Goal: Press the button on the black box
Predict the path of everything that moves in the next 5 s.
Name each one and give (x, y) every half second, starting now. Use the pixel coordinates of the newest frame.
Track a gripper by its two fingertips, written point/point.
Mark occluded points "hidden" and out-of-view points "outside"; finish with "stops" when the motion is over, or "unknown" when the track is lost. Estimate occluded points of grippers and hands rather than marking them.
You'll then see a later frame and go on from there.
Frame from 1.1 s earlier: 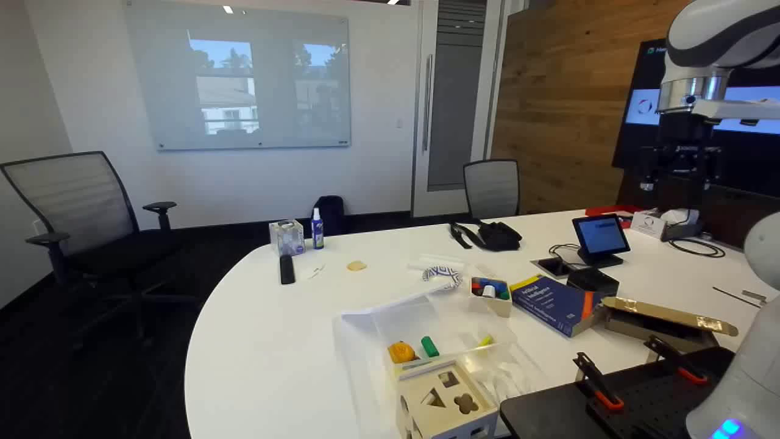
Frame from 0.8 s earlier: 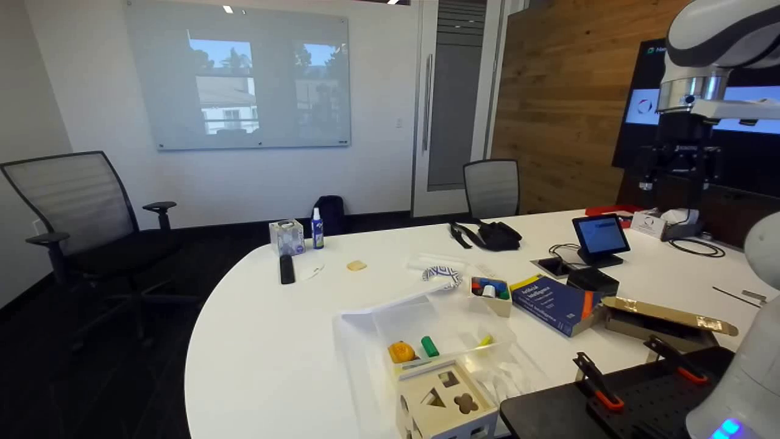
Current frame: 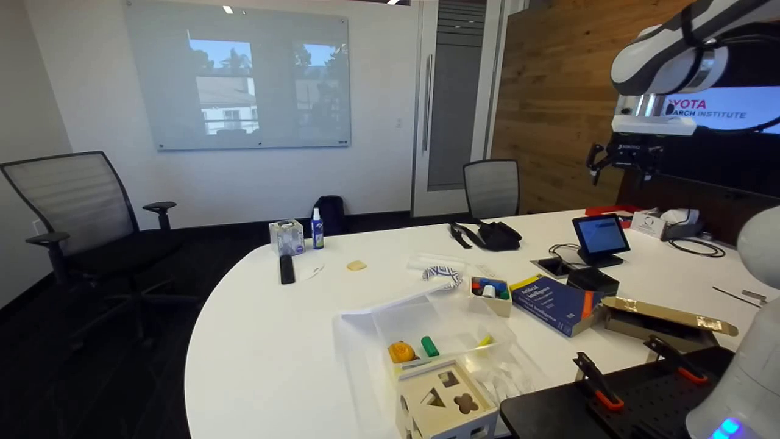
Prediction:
gripper: (635, 189)/(595, 185) (623, 190)/(587, 185) (615, 206)/(585, 199) (615, 234)/(588, 226) (611, 254)/(597, 249) (597, 262)/(597, 261) (595, 269)/(595, 269) (596, 273)/(596, 273) stops

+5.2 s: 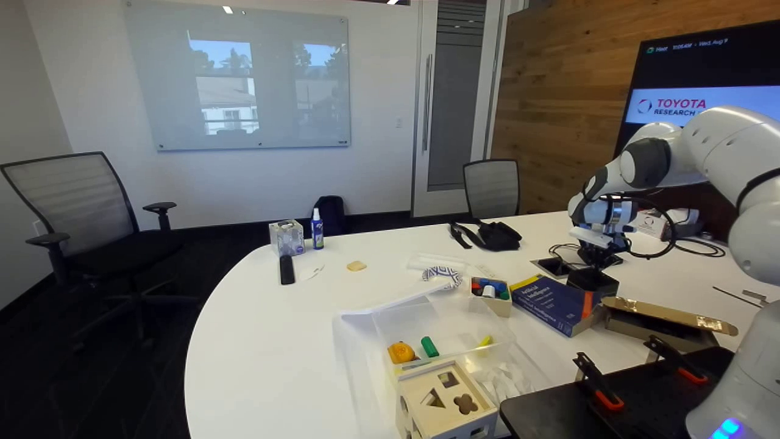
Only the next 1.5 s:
gripper: (598, 274)/(598, 274) (598, 244)/(595, 243) (613, 210)/(595, 205) (625, 181)/(594, 177)

